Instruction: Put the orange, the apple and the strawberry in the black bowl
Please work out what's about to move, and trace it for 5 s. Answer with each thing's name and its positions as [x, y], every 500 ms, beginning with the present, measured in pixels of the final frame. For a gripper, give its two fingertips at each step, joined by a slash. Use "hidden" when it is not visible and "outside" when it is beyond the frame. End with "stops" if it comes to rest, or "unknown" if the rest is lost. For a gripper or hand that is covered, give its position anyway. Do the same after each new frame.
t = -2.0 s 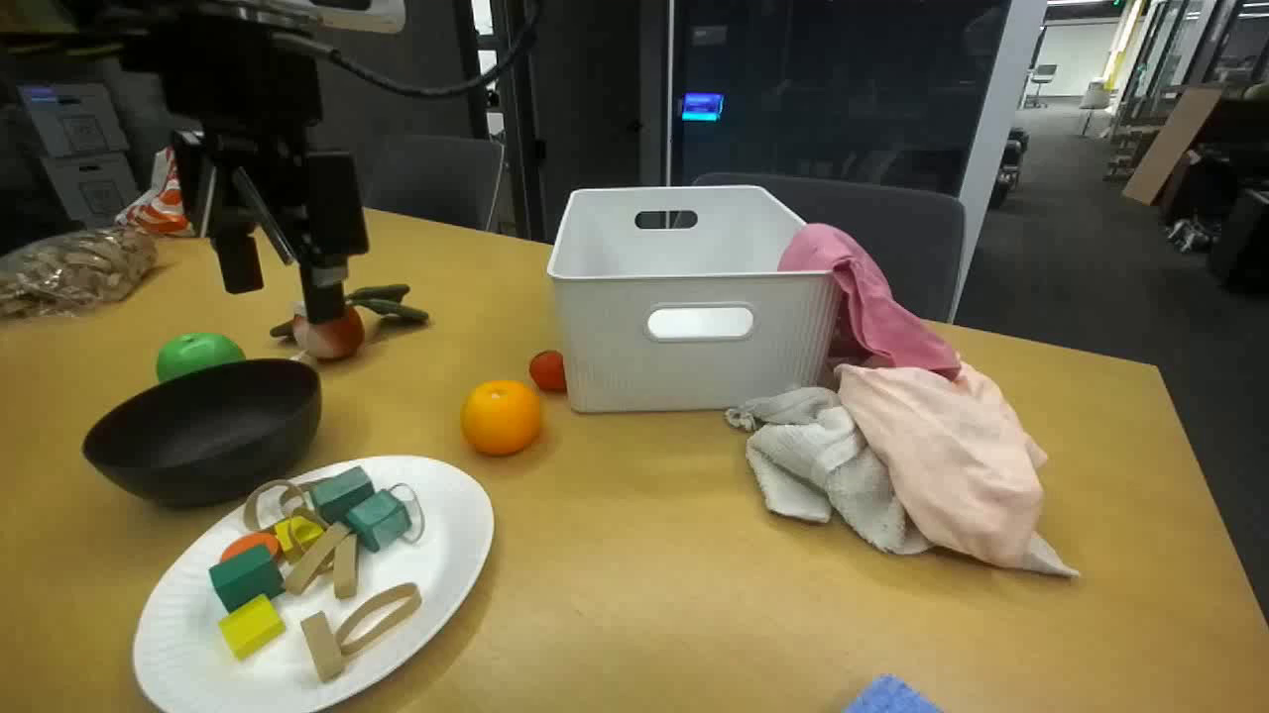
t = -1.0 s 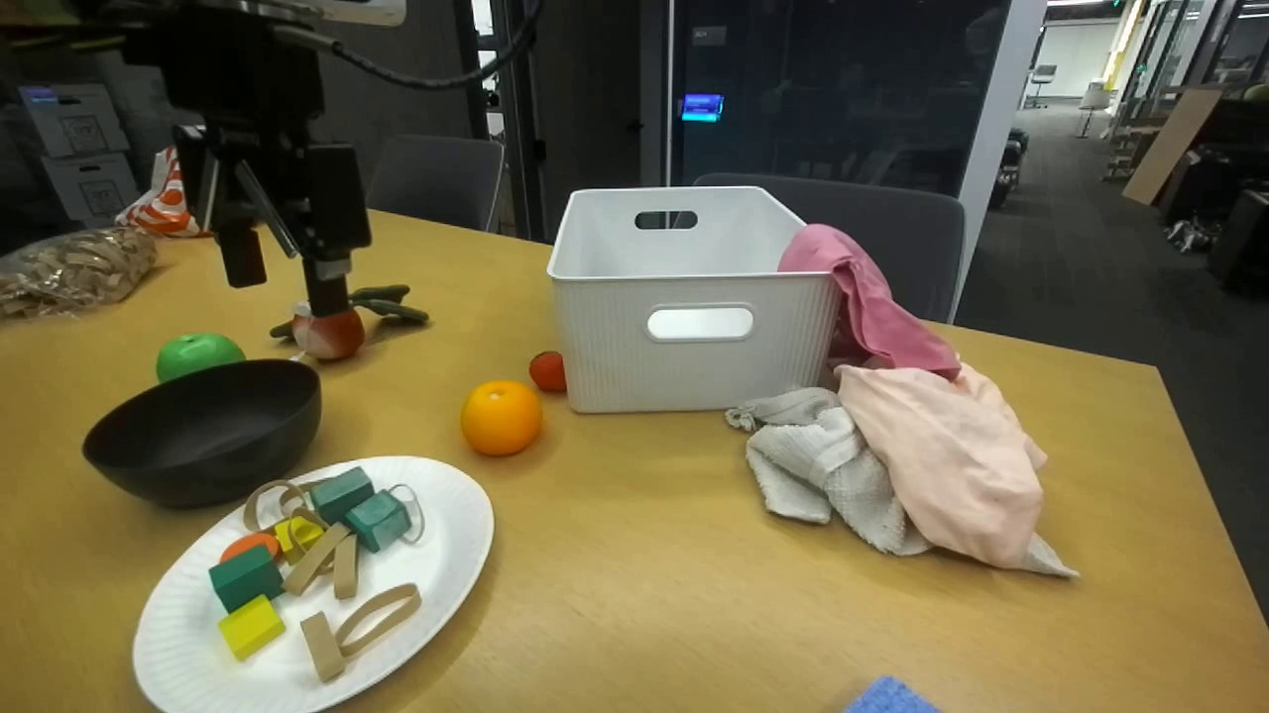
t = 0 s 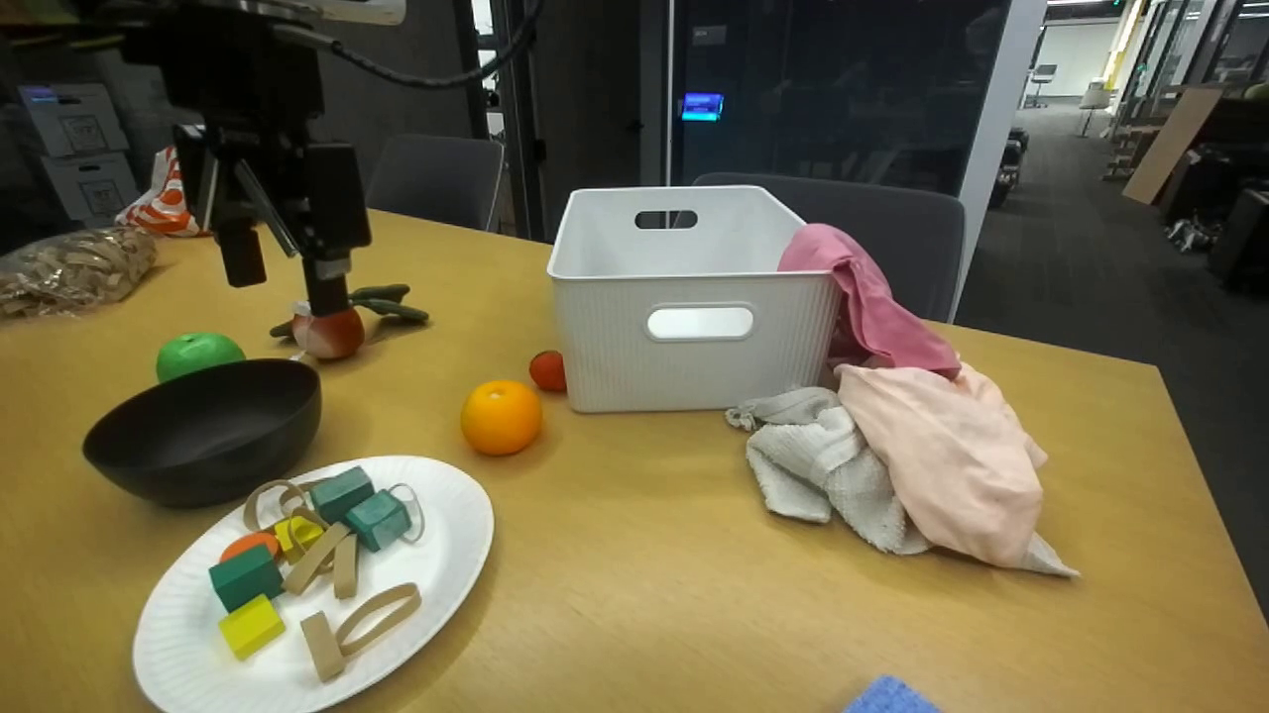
orange: [502, 418] [502, 418] [502, 418] [502, 418] [502, 418] [502, 418] [502, 418] [501, 416] [501, 410] [503, 400] [452, 361]
gripper: [331, 314]/[254, 289] [331, 314]/[254, 289] [331, 314]/[254, 289] [331, 314]/[254, 289] [331, 320]/[254, 294] [391, 356]/[317, 335] [458, 412]/[393, 397] [491, 424]/[434, 411] [510, 445]/[465, 430] [517, 440]/[480, 428] [477, 405]/[433, 389]

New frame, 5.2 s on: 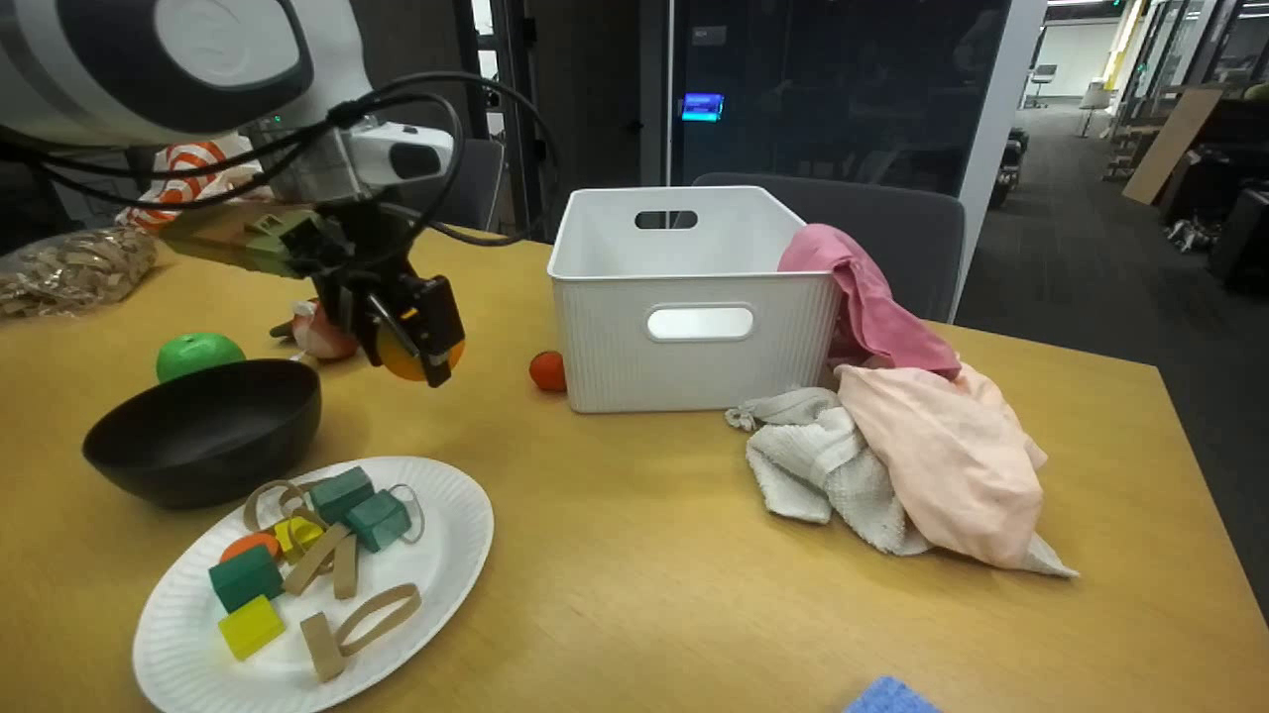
orange: [420, 341] [279, 333] [195, 346] [195, 390] [196, 434] [196, 452] [196, 452] [196, 453] [196, 453] [187, 457] [176, 461]
green apple: [200, 366] [200, 366] [200, 366] [200, 366] [200, 366] [198, 366] [201, 360] [218, 345] [236, 329] [243, 354] [249, 386]
gripper: [441, 385]/[388, 370] [316, 348]/[242, 343] [229, 385]/[132, 389] [261, 369]/[146, 383] [229, 305]/[121, 328] [206, 308]/[104, 333] [228, 341]/[133, 363] [243, 340]/[166, 358] [275, 313]/[194, 326] [294, 333]/[201, 338] [300, 375]/[204, 378]

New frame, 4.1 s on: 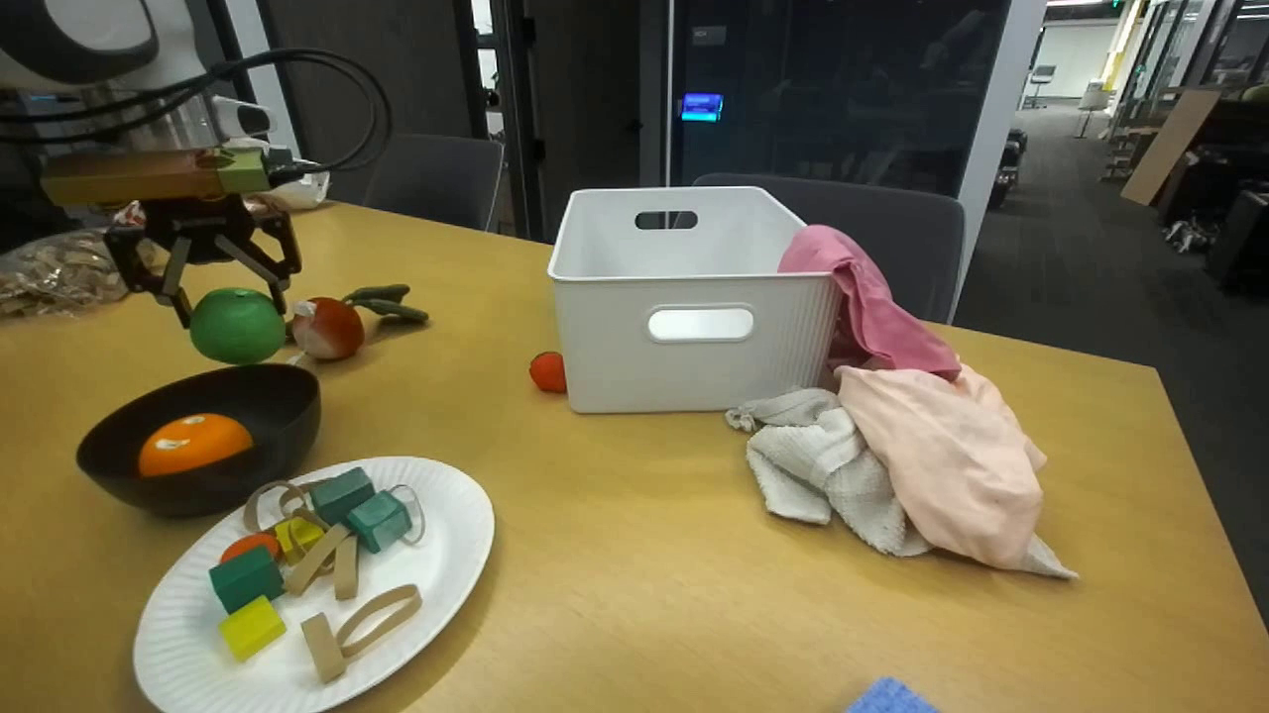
orange: [196, 454] [185, 458] [175, 462] [165, 465] stops
green apple: [238, 327] [244, 359] [250, 390] [256, 420] stops
gripper: [281, 312]/[198, 324] [295, 339]/[201, 343] [301, 378]/[204, 381] [326, 358]/[221, 359] [382, 349]/[306, 332] [447, 376]/[400, 347] [463, 392]/[445, 354] [511, 386]/[510, 349] [523, 396]/[530, 360] [523, 397]/[532, 363] [540, 399]/[545, 375]

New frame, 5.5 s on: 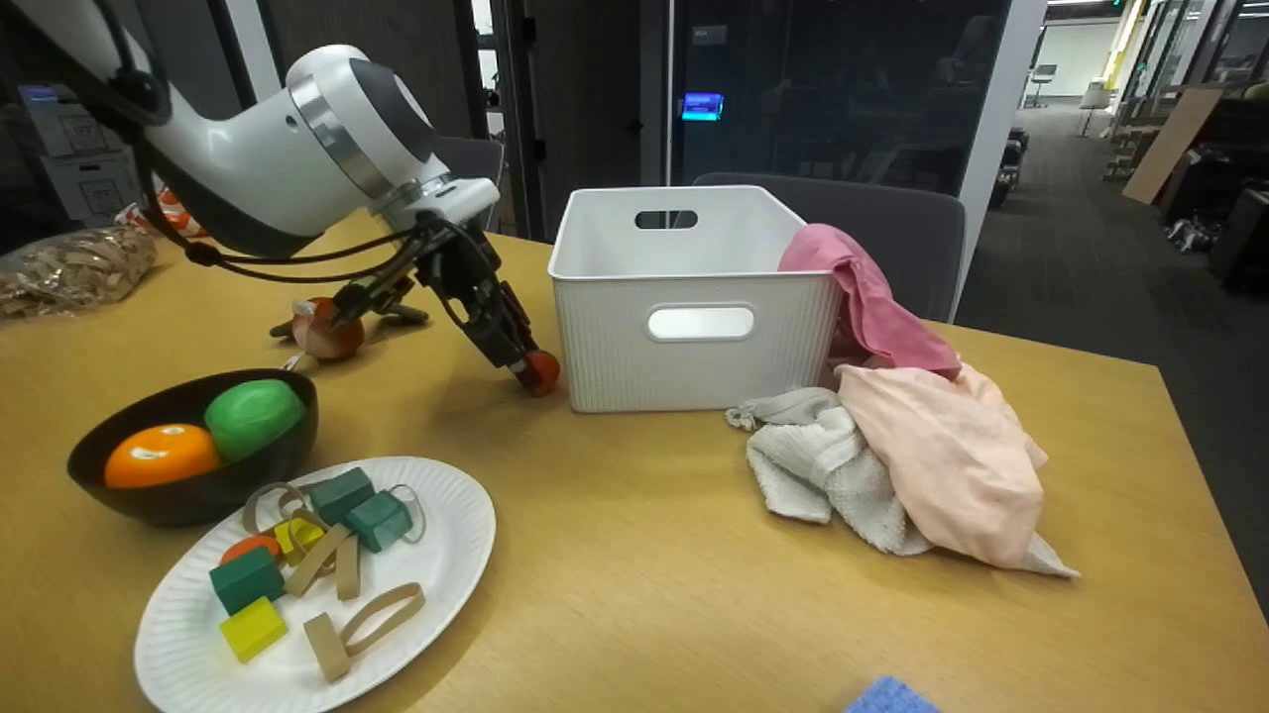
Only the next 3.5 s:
red strawberry: [537, 372] [466, 353] [393, 341] [307, 358] [221, 385] [184, 415] [196, 452] [202, 471]
gripper: [536, 386]/[539, 369] [480, 351]/[475, 335] [382, 380]/[366, 360] [331, 361]/[295, 343] [252, 400]/[197, 390] [212, 418]/[138, 412] [272, 415]/[165, 407] [274, 387]/[164, 372]

